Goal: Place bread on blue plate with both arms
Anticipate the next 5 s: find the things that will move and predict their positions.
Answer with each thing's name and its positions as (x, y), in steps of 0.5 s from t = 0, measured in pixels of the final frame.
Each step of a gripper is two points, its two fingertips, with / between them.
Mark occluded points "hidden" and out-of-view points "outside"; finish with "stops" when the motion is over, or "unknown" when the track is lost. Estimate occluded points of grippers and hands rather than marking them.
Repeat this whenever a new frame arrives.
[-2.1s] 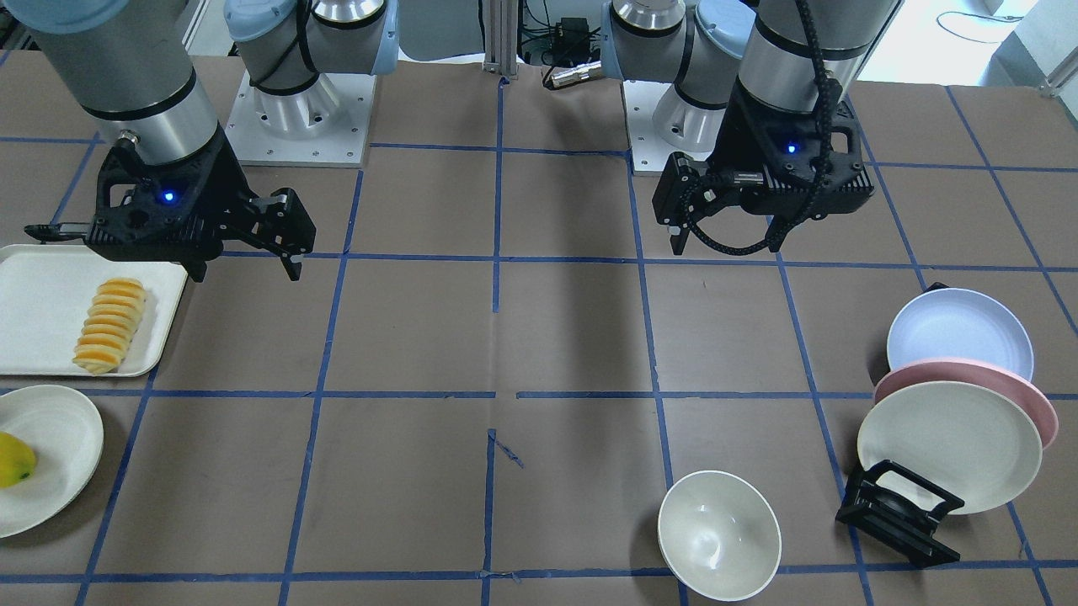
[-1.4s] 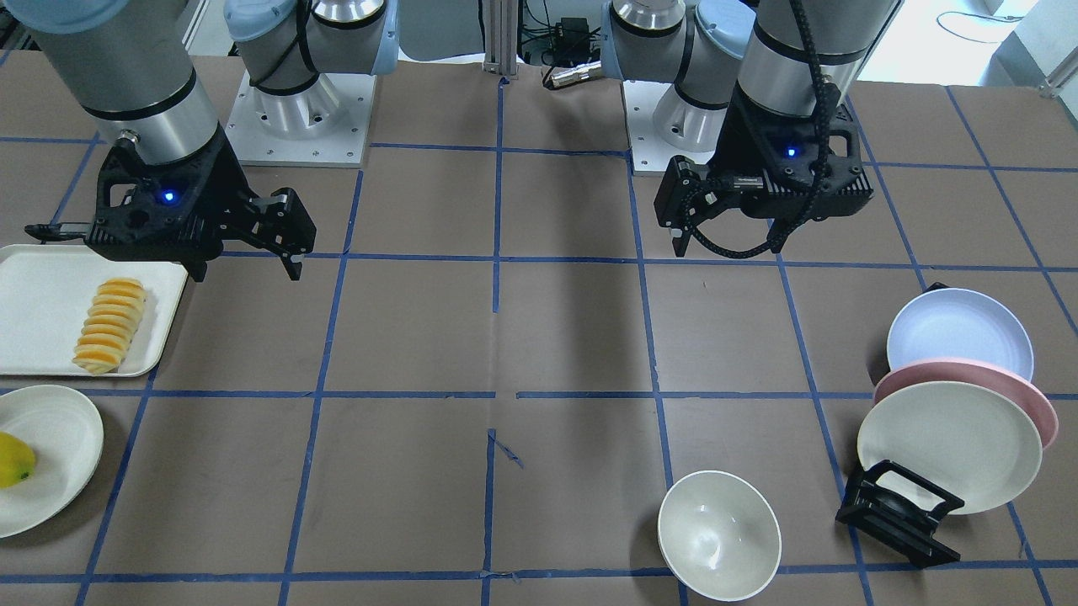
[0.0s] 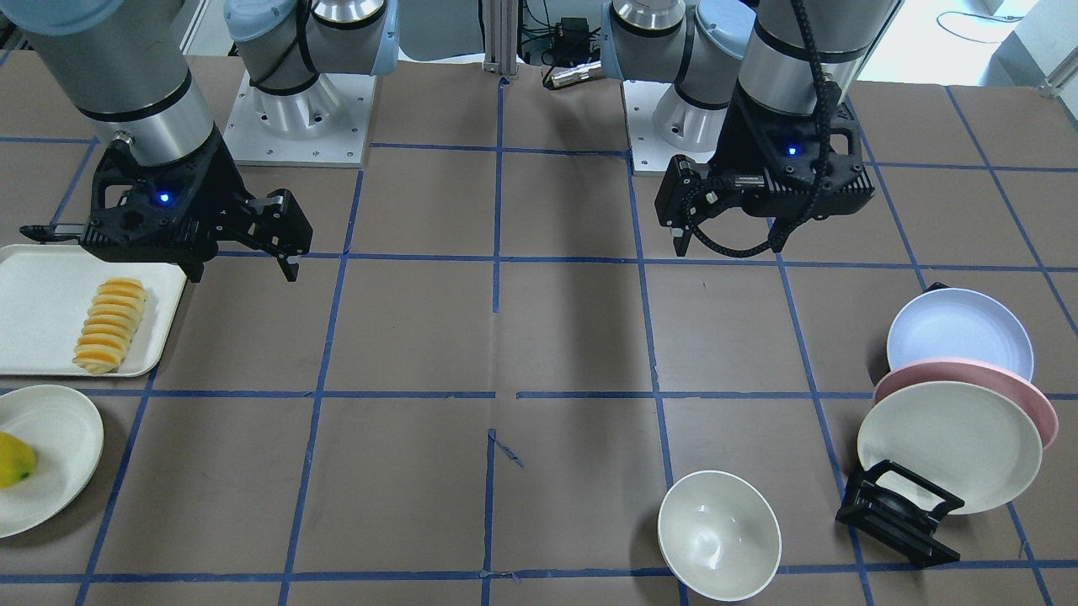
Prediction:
robot's left gripper: (769, 246)/(683, 250) (768, 246)/(682, 250) (769, 247)/(682, 250) (768, 247)/(682, 250) (769, 247)/(683, 250) (768, 248)/(682, 251) (767, 250)/(681, 253) (782, 254)/(697, 260) (890, 263)/(814, 283) (1011, 253)/(956, 288) (1057, 261)/(1013, 298)

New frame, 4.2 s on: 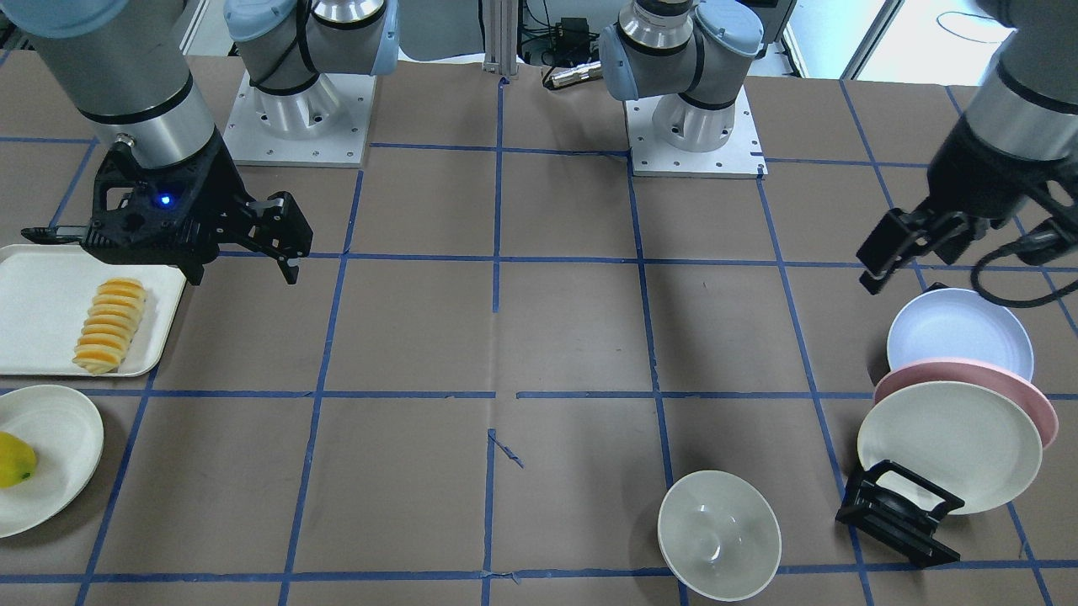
blue plate: (960, 338) (960, 338) (960, 338) (960, 338) (961, 338) (964, 337) (967, 337) (971, 333) (976, 329) (981, 323) (991, 305)
black dish rack: (915, 428) (915, 428) (915, 428) (915, 428) (915, 428) (916, 428) (918, 428) (925, 428) (933, 428) stops
cream plate: (948, 446) (948, 446) (948, 446) (948, 446) (948, 446) (948, 446) (948, 446) (957, 448) (967, 451) stops
robot's left gripper: (939, 260)/(869, 287) (1032, 253)/(982, 290) (1060, 262)/(1023, 300) (1046, 281)/(1017, 320) (1025, 286)/(998, 324) (1016, 290)/(991, 325) (1009, 293)/(991, 319) (1003, 305)/(1003, 305) (1010, 302)/(1010, 302) (1021, 288)/(1021, 288) (1032, 264)/(1032, 264)

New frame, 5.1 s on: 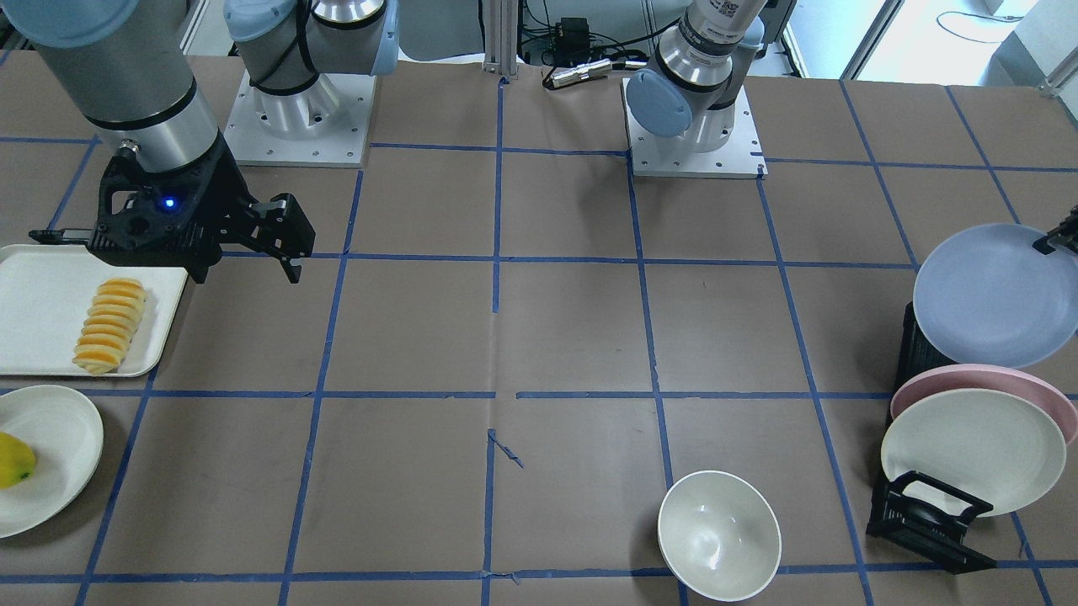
blue plate: (995, 295) (989, 252) (917, 258) (734, 334) (623, 375) (549, 398) (487, 417) stops
ridged golden bread: (110, 325) (110, 325) (110, 325) (110, 325) (110, 325) (110, 325) (110, 325) (109, 325) (102, 322) (151, 325) (205, 328)
robot's left gripper: (1040, 248)/(1040, 248) (1061, 194)/(1061, 194) (973, 214)/(973, 214) (812, 302)/(812, 302) (631, 367)/(631, 367) (559, 393)/(559, 393) (572, 390)/(545, 394) (619, 350)/(555, 360) (668, 250)/(595, 265) (695, 227)/(617, 236) (697, 247)/(616, 248)
robot's right gripper: (294, 277)/(209, 277) (292, 276)/(207, 276) (266, 282)/(181, 279) (202, 292)/(122, 281) (173, 310)/(106, 296) (148, 321)/(84, 313) (136, 334)/(70, 330) (129, 331)/(77, 331) (108, 328)/(88, 328) (109, 324)/(97, 324) (177, 335)/(169, 334)

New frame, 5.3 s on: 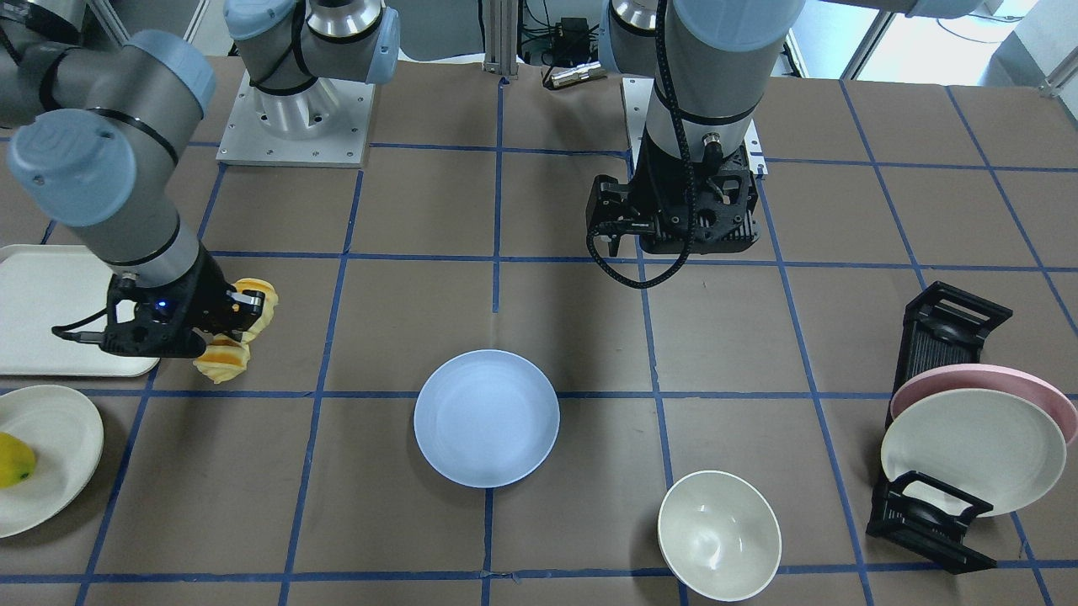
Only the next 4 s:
ridged golden bread: (236, 330) (345, 332) (416, 370) (453, 419) (452, 424) stops
robot's right gripper: (238, 335)/(230, 335) (336, 329)/(329, 328) (437, 367)/(430, 367) (463, 417)/(456, 417) (483, 425)/(442, 426) (458, 398)/(386, 400) (374, 385)/(295, 387) (338, 292)/(251, 293) (330, 259)/(242, 263)

